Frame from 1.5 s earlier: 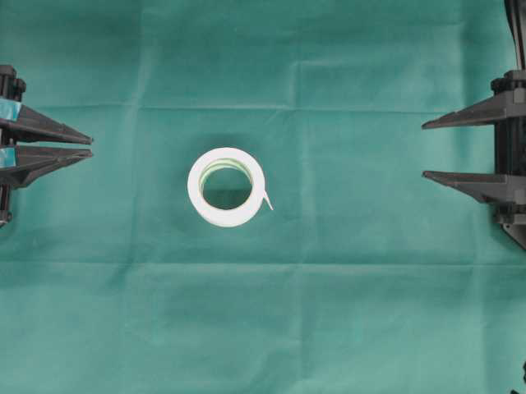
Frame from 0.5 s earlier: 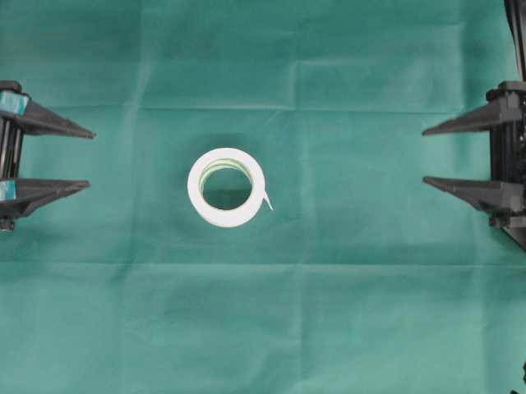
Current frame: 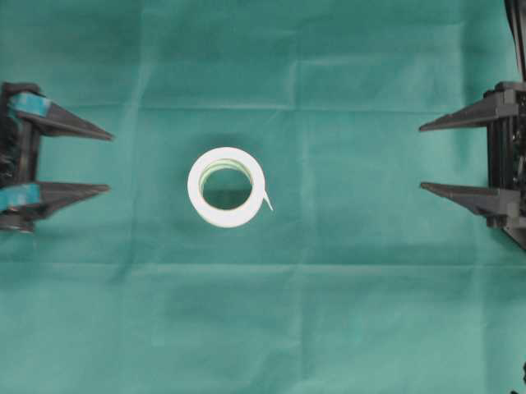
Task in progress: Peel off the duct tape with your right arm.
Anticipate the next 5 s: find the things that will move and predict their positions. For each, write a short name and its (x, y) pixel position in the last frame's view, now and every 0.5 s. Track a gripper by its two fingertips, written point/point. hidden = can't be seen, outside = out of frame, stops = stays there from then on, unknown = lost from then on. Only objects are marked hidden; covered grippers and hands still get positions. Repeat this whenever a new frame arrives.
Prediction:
white duct tape roll: (226, 187) (226, 187) (226, 187) (226, 187) (226, 187) (226, 187) (226, 188) (225, 189) (225, 191) (226, 190) (235, 178)
robot's left gripper: (117, 135)/(111, 195) (186, 144)/(182, 202) (232, 153)/(229, 209) (232, 169)/(230, 222) (226, 186)/(222, 237) (241, 203)/(237, 251) (237, 203)/(234, 249) (238, 207)/(236, 249) (231, 221)/(230, 231) (234, 220)/(233, 231) (240, 213)/(239, 225)

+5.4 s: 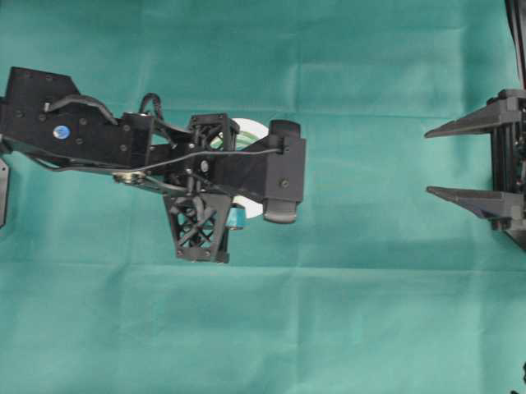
white duct tape roll: (245, 168) (253, 165) (259, 162) (260, 161) (260, 162) (259, 163) (259, 166) (259, 167) (258, 169) (256, 178) (253, 201)
robot's left gripper: (251, 204)/(250, 217) (263, 200)/(262, 213) (269, 197)/(268, 210) (271, 195)/(270, 208) (271, 196)/(270, 208) (271, 198)/(270, 210) (270, 200)/(269, 213) (270, 203)/(269, 216) (268, 206)/(267, 219) (264, 220)/(262, 233) (259, 238)/(256, 251)
robot's right gripper: (432, 193)/(426, 137) (407, 197)/(401, 142) (352, 202)/(348, 149) (314, 205)/(311, 153) (302, 203)/(300, 155) (301, 180)/(300, 169) (305, 176)/(305, 172) (306, 178)/(306, 177) (306, 177)/(306, 177) (312, 176)/(312, 175) (318, 170)/(318, 169)

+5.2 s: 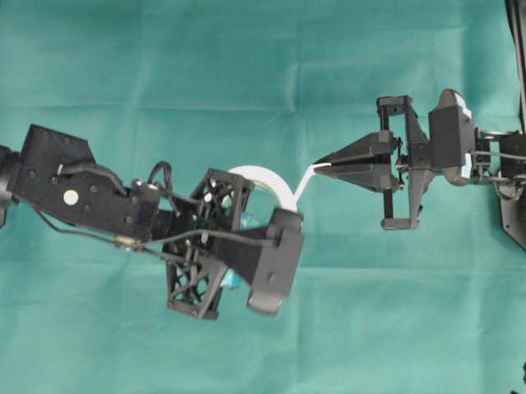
white duct tape roll: (251, 213) (249, 254) (253, 289) (264, 321) (274, 337) (290, 352) (297, 361) (294, 361) (283, 347) (276, 321) (269, 291)
robot's left gripper: (250, 258)/(247, 270) (239, 295)/(231, 306) (235, 321)/(226, 332) (237, 357)/(226, 366) (242, 378)/(231, 385) (256, 388)/outside outside outside (253, 384)/(241, 390) (252, 354)/(241, 361) (251, 319)/(241, 327)
robot's right gripper: (318, 166)/(318, 166) (318, 162)/(318, 161) (319, 155)/(319, 155) (319, 150)/(319, 149) (322, 148)/(322, 148) (324, 149)/(324, 149) (327, 150)/(327, 150) (327, 151)/(327, 150) (327, 150)/(327, 149) (328, 144)/(328, 143) (327, 153)/(329, 134)

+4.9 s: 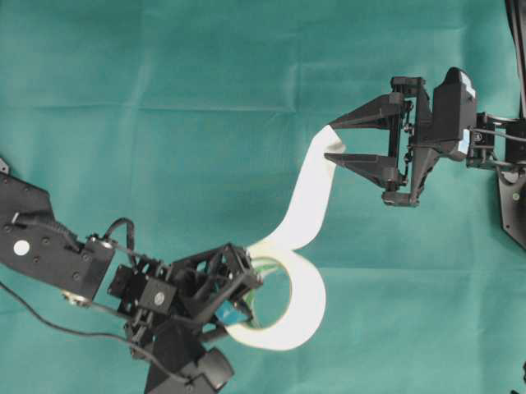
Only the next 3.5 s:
white duct tape roll: (271, 297) (258, 256) (244, 214) (228, 198) (231, 140) (235, 91) (235, 99) (235, 105)
robot's left gripper: (251, 324)/(240, 332) (240, 283)/(230, 292) (229, 246)/(221, 255) (214, 232)/(206, 242) (221, 177)/(215, 189) (233, 128)/(229, 140) (236, 133)/(232, 144) (231, 149)/(228, 160)
robot's right gripper: (327, 153)/(329, 134) (332, 159)/(335, 129) (339, 164)/(342, 128) (350, 165)/(352, 129) stops

